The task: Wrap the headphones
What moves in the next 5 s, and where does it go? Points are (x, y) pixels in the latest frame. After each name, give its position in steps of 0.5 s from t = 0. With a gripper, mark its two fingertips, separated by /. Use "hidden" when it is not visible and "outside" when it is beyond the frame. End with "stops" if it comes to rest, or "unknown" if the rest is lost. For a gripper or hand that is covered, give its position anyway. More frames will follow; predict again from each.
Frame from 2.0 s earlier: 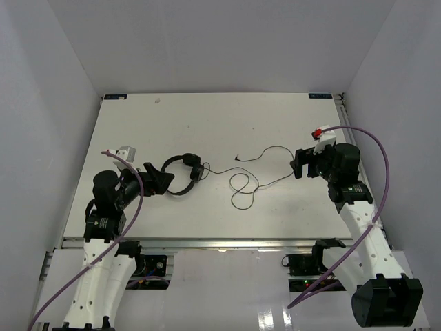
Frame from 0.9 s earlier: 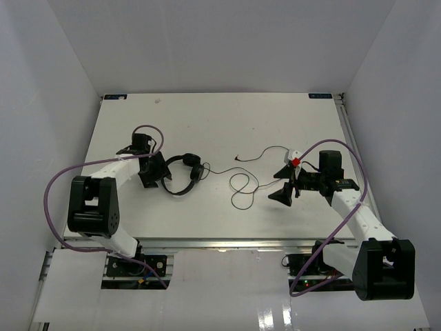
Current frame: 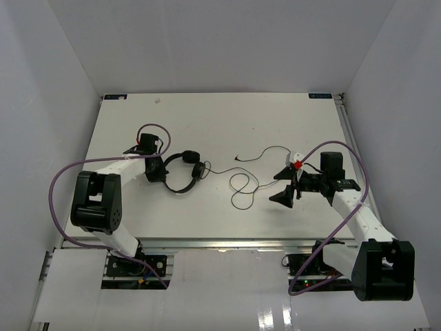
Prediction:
black headphones: (185, 170) (186, 163) (186, 161) (188, 154) (181, 138) (176, 130) (170, 116) (185, 127) (209, 150) (202, 154) (165, 129)
thin black headphone cable: (248, 177) (249, 174) (251, 174) (251, 173) (242, 166) (239, 163) (232, 157) (239, 161) (244, 159) (250, 165) (241, 162)
robot's left gripper: (164, 179)/(164, 179) (162, 170)/(162, 170) (162, 167)/(162, 167) (164, 160)/(164, 160) (159, 147)/(159, 147) (155, 142)/(155, 142) (150, 132)/(150, 132) (164, 136)/(164, 136) (188, 153)/(188, 153) (181, 158)/(181, 158) (143, 144)/(143, 144)
robot's right gripper: (269, 197)/(273, 178) (247, 198)/(248, 175) (225, 171)/(226, 148) (216, 173)/(219, 152) (218, 184)/(219, 172) (221, 183)/(221, 178) (226, 179)/(226, 179) (240, 159)/(240, 159) (237, 138)/(237, 138) (236, 142)/(236, 142) (253, 161)/(253, 160)

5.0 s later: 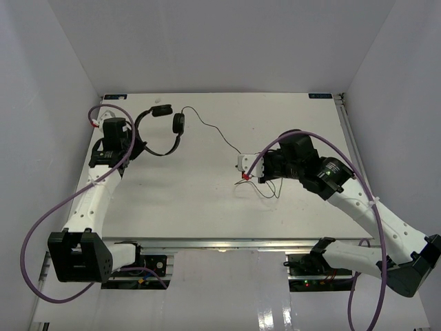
black headphones: (162, 128) (168, 116) (182, 128) (193, 151) (187, 154) (193, 163) (212, 178) (227, 183) (238, 186) (233, 190) (212, 192)
thin black headphone cable: (240, 161) (239, 158) (242, 162) (248, 172) (248, 169) (252, 160) (253, 153) (252, 151) (249, 153) (249, 157) (257, 160)
robot's left gripper: (143, 144)/(143, 144) (152, 135)/(152, 135) (166, 141)/(166, 141) (176, 153)/(176, 153) (158, 152)/(158, 152) (173, 161)/(173, 161) (191, 173)/(191, 173) (206, 171)/(206, 171) (219, 175)/(219, 175) (213, 181)/(213, 181) (186, 187)/(186, 187)
robot's right gripper: (254, 163)/(254, 162) (258, 177)/(258, 176) (239, 157)/(239, 157) (220, 135)/(220, 135) (232, 125)/(232, 125) (255, 100)/(255, 100) (246, 86)/(246, 85) (230, 88)/(230, 88) (228, 85)/(228, 85) (236, 109)/(236, 108) (271, 142)/(271, 142)

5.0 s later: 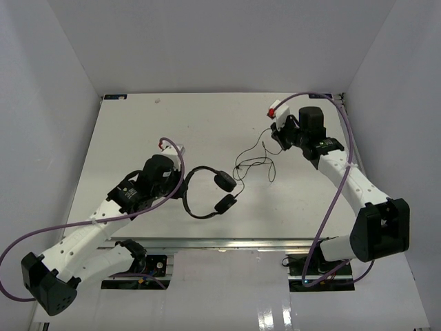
black headphones: (212, 192) (209, 186) (208, 190) (211, 189) (211, 184) (209, 178) (207, 178) (207, 183) (216, 185) (226, 181) (230, 179)
thin black headphone cable: (257, 160) (253, 167) (249, 166) (244, 167) (243, 169) (243, 169) (244, 165) (248, 157) (262, 162) (256, 169) (246, 168)
robot's left gripper: (187, 186)/(187, 186) (182, 182)/(182, 182) (183, 185)/(183, 185) (186, 183)/(186, 183) (186, 178)/(186, 178) (184, 172)/(184, 172) (179, 168)/(179, 168) (180, 175)/(180, 175) (192, 178)/(192, 178) (203, 172)/(203, 172) (207, 171)/(207, 171)
robot's right gripper: (271, 137)/(271, 137) (266, 183)/(270, 170) (260, 182)/(258, 158) (244, 191)/(236, 170) (240, 200)/(232, 182) (236, 205)/(232, 197) (234, 194)/(234, 194) (256, 153)/(256, 153) (261, 117)/(261, 117) (242, 128)/(242, 128) (232, 121)/(232, 121)

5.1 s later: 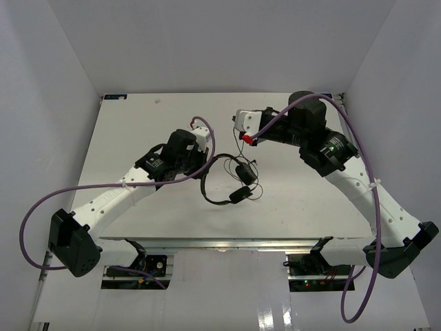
black headphones: (230, 179) (236, 171) (234, 173) (223, 176) (225, 178) (222, 179) (222, 174) (210, 155) (184, 123) (184, 107) (196, 112)
thin black headphone cable: (245, 168) (243, 169) (242, 170) (242, 167) (237, 162) (236, 157) (238, 158) (236, 159) (229, 158) (225, 159) (231, 161)
robot's left gripper: (208, 170)/(208, 170) (214, 163)/(214, 163) (213, 165)/(213, 165) (197, 168)/(197, 168) (202, 165)/(202, 165) (199, 166)/(199, 166) (198, 159)/(198, 159) (189, 138)/(189, 138) (163, 120)/(163, 120) (166, 118)/(166, 118) (170, 119)/(170, 119)
robot's right gripper: (232, 118)/(232, 118) (229, 122)/(229, 122) (230, 130)/(230, 130) (229, 126)/(229, 126) (220, 123)/(221, 123) (227, 117)/(227, 116) (225, 129)/(225, 129) (226, 148)/(226, 148) (226, 158)/(226, 158) (224, 160)/(224, 160) (229, 153)/(229, 153)

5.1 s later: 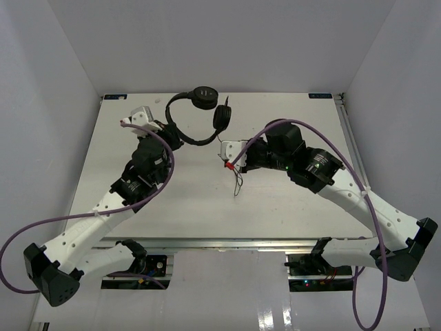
black headphones: (200, 114) (212, 140) (221, 154) (226, 165) (228, 177) (230, 170) (227, 153) (216, 130) (202, 110) (183, 90) (158, 78)
thin black headphone cable: (233, 162) (246, 172) (248, 176) (248, 176) (247, 170) (245, 176) (243, 175) (230, 163) (218, 151) (218, 153) (226, 149)
robot's left gripper: (173, 123)/(173, 123) (186, 139)/(186, 139) (197, 147)/(197, 147) (203, 156)/(203, 156) (206, 162)/(206, 162) (208, 159)/(208, 159) (205, 144)/(205, 144) (185, 120)/(185, 120) (174, 109)/(174, 109) (151, 94)/(151, 94) (123, 83)/(123, 83)
robot's right gripper: (231, 150)/(231, 150) (236, 139)/(236, 139) (237, 138)/(237, 137) (236, 140)/(236, 139) (236, 144)/(237, 140) (225, 169)/(225, 158) (221, 181)/(219, 171) (222, 189)/(220, 182) (222, 189)/(222, 188) (246, 201)/(246, 201) (289, 186)/(289, 186)

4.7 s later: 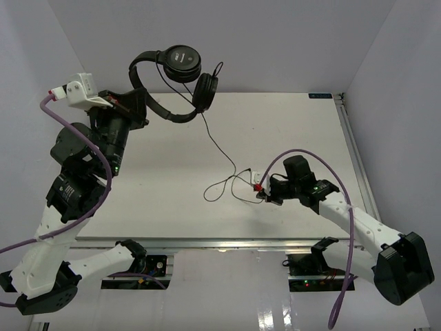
black headphones: (175, 82) (150, 77) (141, 78) (147, 81) (169, 89) (182, 94) (187, 95) (185, 96) (183, 96) (183, 97) (181, 102)
thin black headphone cable: (219, 156) (230, 146) (236, 146) (228, 146) (212, 141) (203, 137) (200, 133) (200, 134) (199, 134) (198, 135) (208, 148)
robot's left gripper: (143, 87)/(143, 87) (119, 83)/(119, 83) (109, 85)/(109, 85) (114, 86)/(114, 86) (144, 93)/(144, 93) (148, 98)/(148, 98) (156, 99)/(156, 99) (154, 99)/(154, 99) (153, 100)/(153, 100) (152, 101)/(152, 101) (149, 105)/(149, 105)
robot's right gripper: (256, 197)/(256, 197) (297, 187)/(297, 187) (315, 190)/(315, 190) (313, 193)/(321, 175) (265, 186)/(266, 159) (217, 161)/(221, 139) (195, 173)/(195, 150) (210, 187)/(205, 165) (210, 166)/(212, 145) (204, 151)/(205, 145) (221, 168)/(221, 167)

